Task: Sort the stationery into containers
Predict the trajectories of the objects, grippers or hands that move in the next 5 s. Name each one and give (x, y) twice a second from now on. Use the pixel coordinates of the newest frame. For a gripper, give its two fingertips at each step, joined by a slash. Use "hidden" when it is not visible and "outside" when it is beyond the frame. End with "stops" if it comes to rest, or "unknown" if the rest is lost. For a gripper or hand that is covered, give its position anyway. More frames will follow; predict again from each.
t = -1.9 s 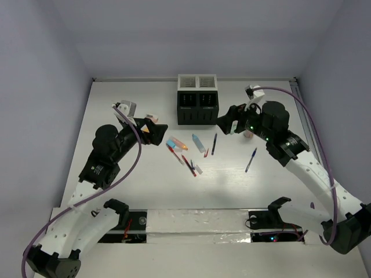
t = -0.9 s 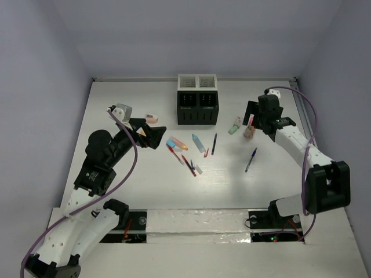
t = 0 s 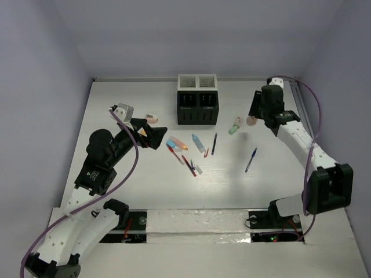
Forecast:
clear tube with pink cap: (253, 116) (199, 86) (191, 91) (189, 101) (188, 104) (187, 101) stops
blue highlighter: (198, 143) (198, 143) (198, 143) (198, 143) (198, 143) (198, 143) (198, 143) (199, 143) (199, 142) (188, 126) (182, 118)
dark blue pen: (214, 144) (214, 144) (214, 144) (214, 144) (214, 144) (214, 144) (214, 144) (215, 144) (216, 144) (221, 145) (226, 145)
robot's left gripper: (148, 119)/(166, 127) (148, 120)/(166, 126) (148, 120)/(167, 126) (142, 121)/(161, 124) (137, 120)/(157, 122) (135, 120)/(155, 121) (136, 121)/(156, 121) (139, 121)/(159, 122) (144, 122)/(163, 124) (158, 124)/(166, 125) (176, 129)/(182, 130)
robot's right gripper: (252, 108)/(262, 110) (199, 79)/(208, 77) (185, 86)/(194, 84) (185, 93)/(194, 90) (180, 81)/(195, 77) (225, 108)/(229, 108) (204, 136)/(214, 133) (193, 141)/(203, 137) (197, 137)/(199, 135) (189, 108)/(193, 107) (177, 112)/(180, 111)

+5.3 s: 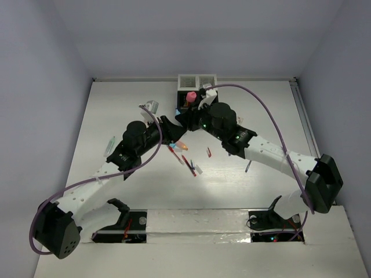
blue highlighter: (181, 122) (180, 125) (166, 119) (151, 113) (147, 116) (146, 116) (146, 116) (146, 116) (148, 119) (151, 122) (155, 125)
robot's left gripper: (181, 129)/(185, 129) (184, 128)/(185, 128) (178, 129)/(179, 129) (154, 118)/(155, 118) (151, 121)/(152, 121) (150, 121)/(151, 121) (150, 121)/(151, 121) (150, 121)/(151, 121) (150, 121)/(151, 121) (151, 122)/(152, 122) (159, 130)/(160, 130)
robot's right gripper: (177, 115)/(181, 113) (176, 118)/(180, 117) (174, 123)/(184, 118) (175, 135)/(177, 134) (167, 134)/(171, 132) (168, 142)/(172, 139) (167, 143)/(171, 139) (168, 142)/(172, 138) (168, 141)/(172, 138) (168, 137)/(172, 135) (172, 114)/(177, 112)

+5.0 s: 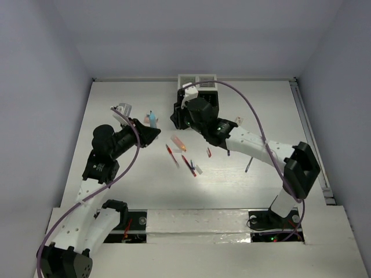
blue highlighter: (154, 125) (170, 134) (173, 129) (174, 130) (174, 129) (174, 129) (175, 132) (176, 135) (177, 136) (177, 135) (180, 132)
blue highlighter cap: hidden (174, 110) (174, 112) (174, 113) (172, 116) (172, 118) (174, 121) (176, 123) (177, 124) (178, 124) (179, 120)
robot's left gripper: (158, 129)/(159, 129) (173, 138)/(174, 138) (178, 134)/(179, 135) (177, 135)/(178, 135) (177, 135)/(178, 135) (176, 135)/(177, 135) (178, 136)/(179, 136) (178, 141)/(179, 141) (179, 143)/(180, 143) (178, 142)/(179, 142) (183, 144)/(184, 145)
robot's right gripper: (172, 115)/(177, 113) (173, 100)/(178, 99) (174, 104)/(178, 103) (173, 104)/(177, 103) (169, 109)/(174, 108) (169, 113)/(173, 112) (171, 117)/(175, 116) (173, 123)/(177, 122) (175, 125)/(179, 124) (175, 125)/(178, 124) (178, 126)/(182, 124)

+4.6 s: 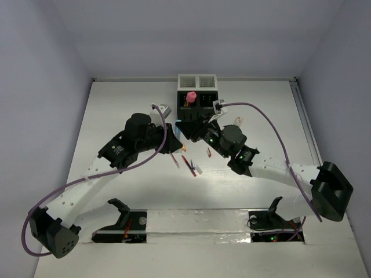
blue highlighter: (177, 135) (180, 131) (186, 131) (191, 134) (191, 133) (187, 122) (180, 85) (187, 70) (190, 80) (191, 85) (192, 86)
blue highlighter cap: (178, 124) (179, 119) (184, 118) (191, 121) (191, 120) (188, 110) (182, 76) hidden (192, 80) (193, 83) (193, 85)
robot's left gripper: (179, 142)/(181, 143) (183, 141)/(184, 141) (191, 137)/(192, 137) (196, 142)/(196, 142) (196, 142)/(197, 142) (183, 130)/(194, 138) (146, 120)/(166, 124) (140, 122)/(162, 124) (135, 120)/(156, 121) (135, 119)/(155, 120) (139, 120)/(159, 122)
robot's right gripper: (176, 125)/(179, 124) (181, 127)/(188, 124) (194, 135)/(196, 124) (189, 130)/(189, 119) (187, 125)/(186, 120) (182, 112)/(182, 110) (179, 69)/(182, 68) (187, 57)/(190, 57) (185, 63)/(194, 62) (189, 71)/(197, 69) (179, 128)/(187, 123)

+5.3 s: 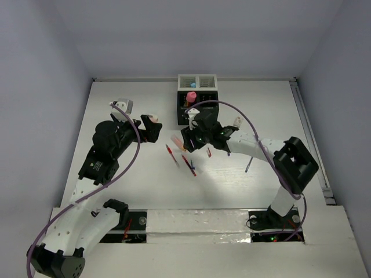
orange highlighter: (179, 143) (179, 143) (179, 143) (178, 141) (179, 138) (180, 136) (180, 137) (181, 138) (179, 136) (178, 133) (177, 132)
robot's left gripper: (141, 121)/(160, 123) (143, 121)/(161, 124) (143, 121)/(162, 124) (143, 121)/(162, 124) (143, 121)/(162, 125) (148, 122)/(164, 124) (167, 129)/(177, 127) (173, 129)/(177, 128) (176, 132)/(177, 132) (172, 127)/(173, 127) (168, 125)/(169, 126)
robot's right gripper: (183, 147)/(192, 141) (179, 147)/(187, 142) (180, 144)/(183, 142) (180, 142)/(184, 139) (180, 143)/(184, 140) (181, 138)/(185, 134) (187, 138)/(190, 134) (184, 143)/(187, 139) (183, 143)/(186, 139) (177, 143)/(190, 128) (185, 141)/(190, 129)

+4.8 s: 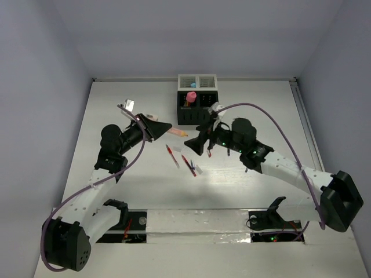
orange highlighter: (177, 132) (177, 131) (177, 131) (176, 132) (175, 132) (182, 145) (184, 162) (180, 162) (177, 160) (177, 157) (155, 129)
robot's left gripper: (170, 124)/(170, 124) (167, 124)/(167, 124) (168, 124)/(168, 124) (168, 124)/(168, 124) (168, 124)/(168, 125) (162, 133)/(171, 140) (171, 154)/(176, 160) (174, 166)/(177, 170) (176, 170)/(177, 171) (176, 164)/(177, 164) (165, 138)/(167, 139)
robot's right gripper: (184, 141)/(196, 128) (184, 141)/(185, 129) (181, 134)/(180, 126) (178, 132)/(177, 127) (177, 131)/(176, 129) (188, 139)/(188, 138) (190, 162)/(190, 160) (181, 160)/(181, 159) (179, 163)/(179, 162) (179, 162)/(179, 153) (187, 130)/(188, 128)

